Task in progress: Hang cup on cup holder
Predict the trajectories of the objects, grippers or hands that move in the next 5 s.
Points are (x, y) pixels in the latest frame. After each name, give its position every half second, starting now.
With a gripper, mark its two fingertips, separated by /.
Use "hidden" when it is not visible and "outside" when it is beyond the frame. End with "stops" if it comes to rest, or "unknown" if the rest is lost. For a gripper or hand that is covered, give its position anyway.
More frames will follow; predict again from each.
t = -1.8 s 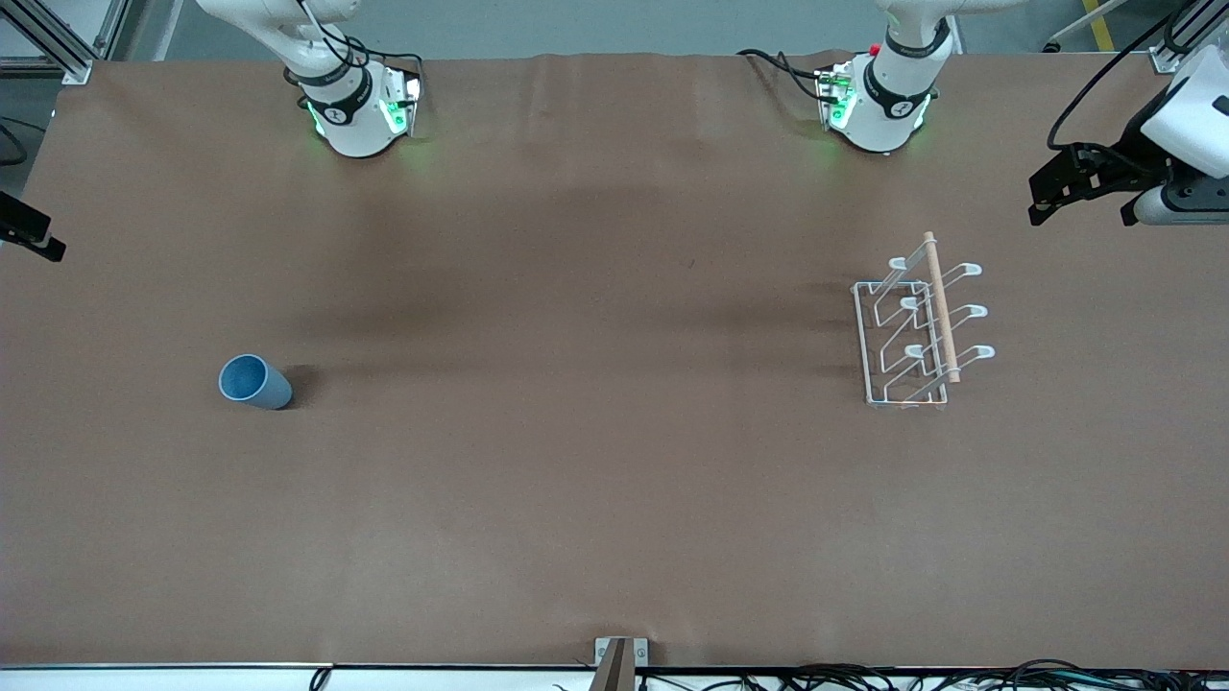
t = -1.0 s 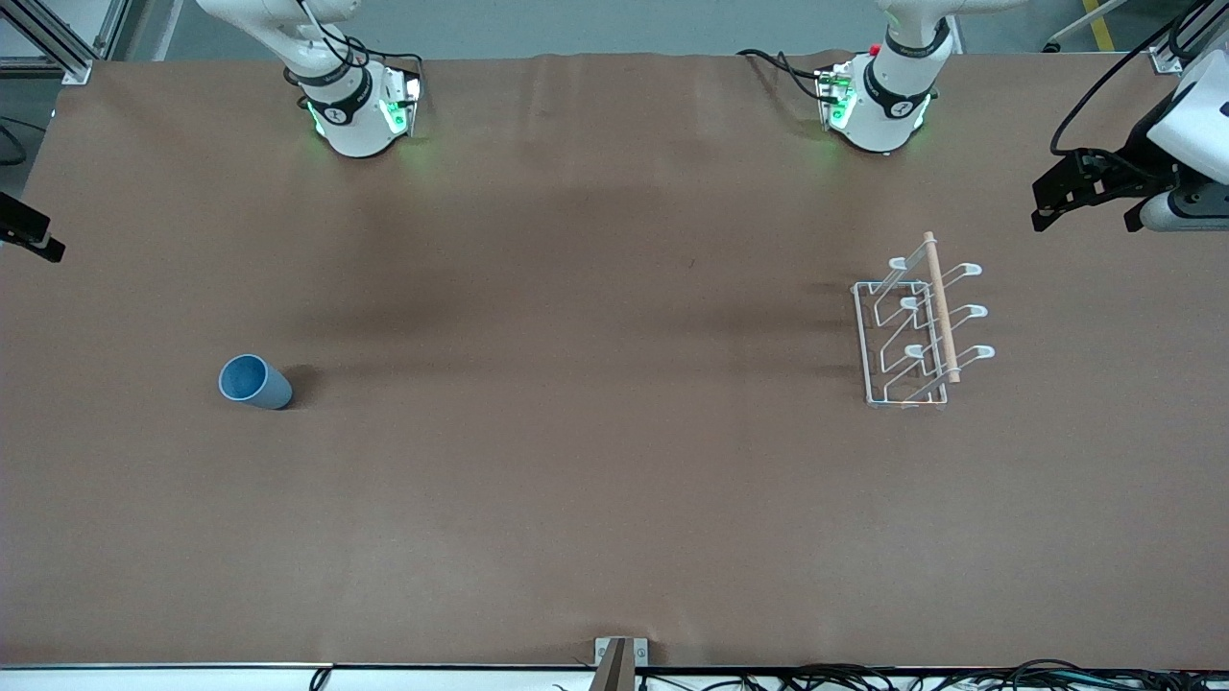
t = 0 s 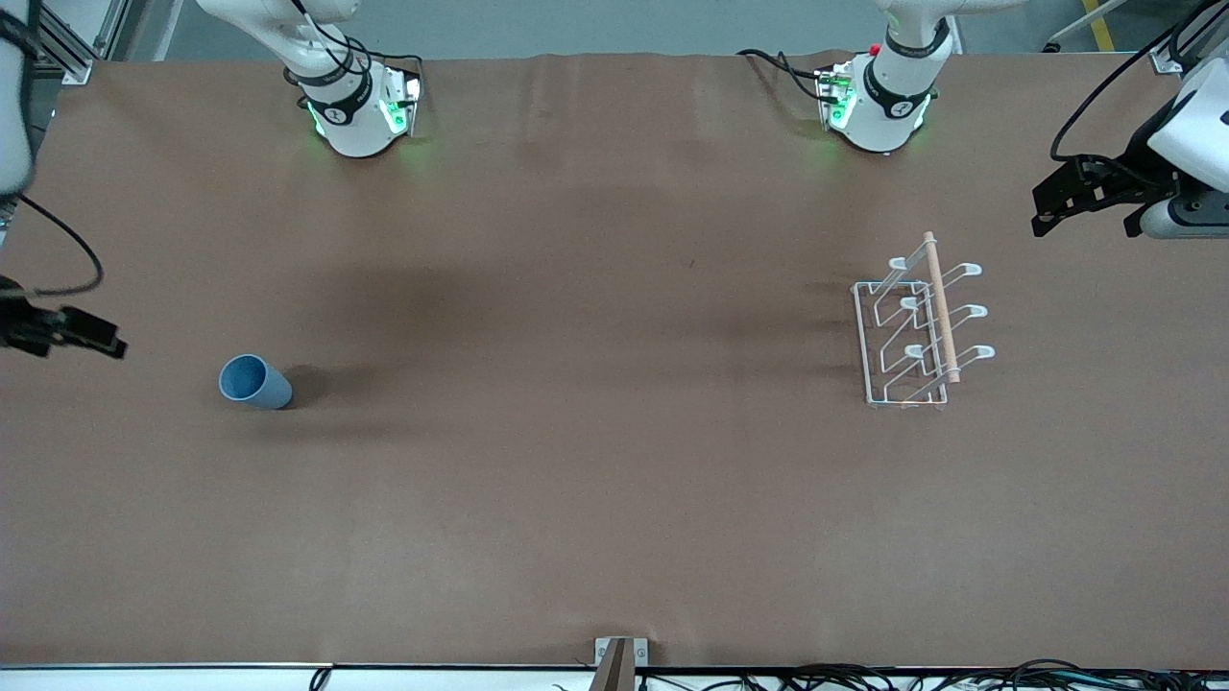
blue cup: (255, 382) (255, 382) (255, 382) (257, 383) (255, 386) (281, 383) (369, 367) (450, 354) (545, 313) (597, 269) (649, 225)
robot's left gripper: (1040, 230)/(1125, 229) (1038, 233)/(1123, 232) (1038, 233)/(1123, 233) (1036, 233)/(1121, 233) (1034, 233)/(1119, 233) (1017, 233)/(1098, 236) (999, 241)/(1079, 247) (905, 238)/(984, 256) (762, 206)/(835, 241) (689, 174)/(755, 218) (653, 165)/(712, 212)
robot's right gripper: (47, 346)/(116, 348) (151, 381)/(206, 385) (194, 382)/(240, 387) (220, 376)/(245, 379) (230, 383)/(232, 384) (240, 374)/(243, 374) (349, 367)/(350, 366) (428, 355)/(429, 355) (536, 310)/(536, 310) (601, 251)/(601, 251) (634, 224)/(634, 223)

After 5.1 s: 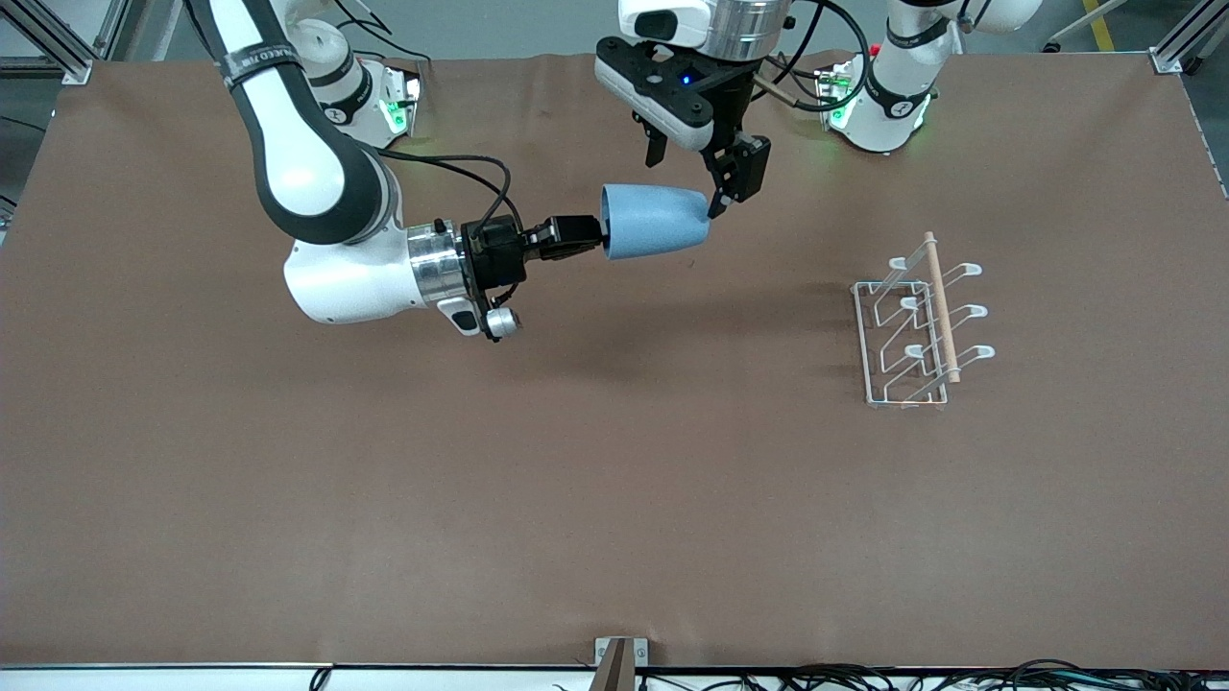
blue cup: (655, 221) (646, 229) (636, 234) (632, 230) (635, 229) (679, 242) (726, 256) (786, 273) (859, 293) (931, 312) (939, 330)
robot's left gripper: (655, 167)/(712, 214) (657, 177)/(706, 227) (645, 203)/(686, 254) (628, 200)/(661, 254) (625, 209)/(651, 266) (629, 223)/(648, 268) (678, 238)/(700, 282) (815, 249)/(837, 291) (914, 281)/(927, 325) (957, 292)/(965, 337) (961, 312)/(970, 355)
robot's right gripper: (635, 223)/(635, 222) (636, 219)/(637, 219) (617, 235)/(618, 234) (615, 233)/(616, 233) (617, 230)/(618, 229) (616, 232)/(618, 230) (592, 250)/(606, 239) (481, 304)/(511, 288) (313, 324)/(351, 313) (148, 326)/(203, 326) (20, 272)/(97, 279)

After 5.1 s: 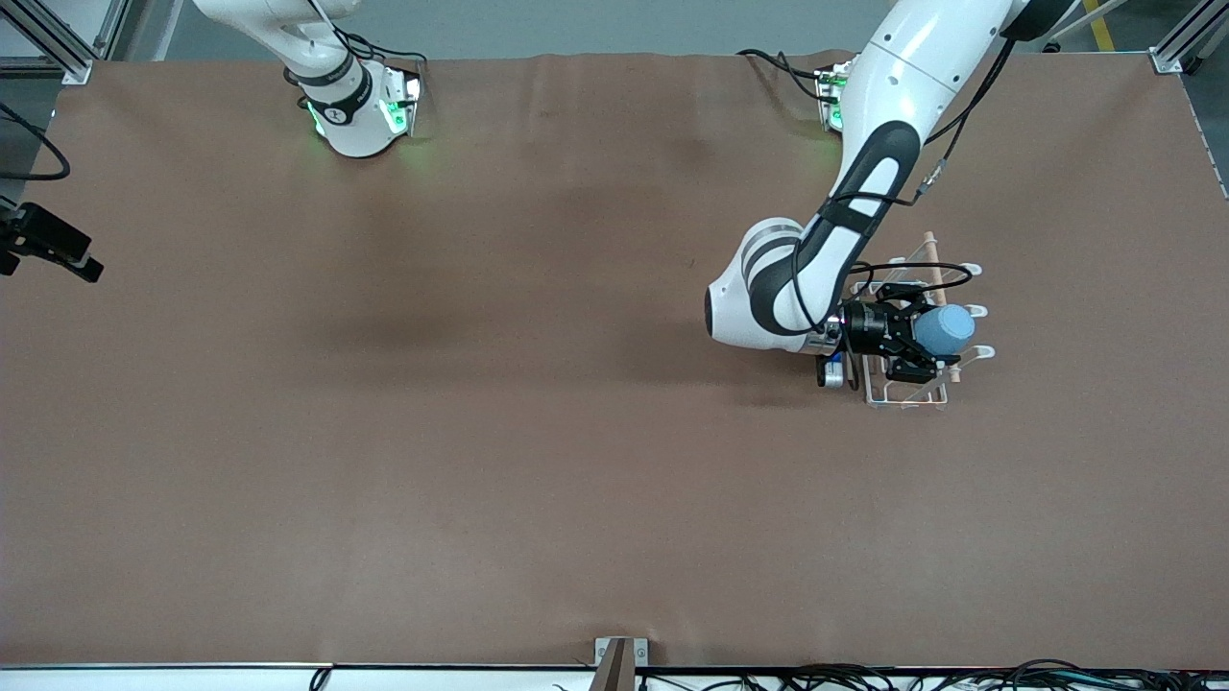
blue cup: (933, 334) (922, 348) (908, 352) (896, 356) stops
robot's left gripper: (955, 315)/(963, 358) (942, 328)/(949, 370) (931, 327)/(942, 377) (913, 327)/(937, 370) (846, 329)/(905, 337) (850, 350)/(918, 338) (920, 324)/(999, 302) (968, 250)/(1056, 230) (1014, 245)/(1102, 234) (1053, 209)/(1140, 200) (1042, 212)/(1125, 203)
robot's right gripper: (18, 268)/(95, 275) outside/(75, 270) outside/(65, 265) outside/(70, 258) outside/(78, 258) (2, 255)/(82, 262) outside/(79, 266) (5, 255)/(85, 262) stops

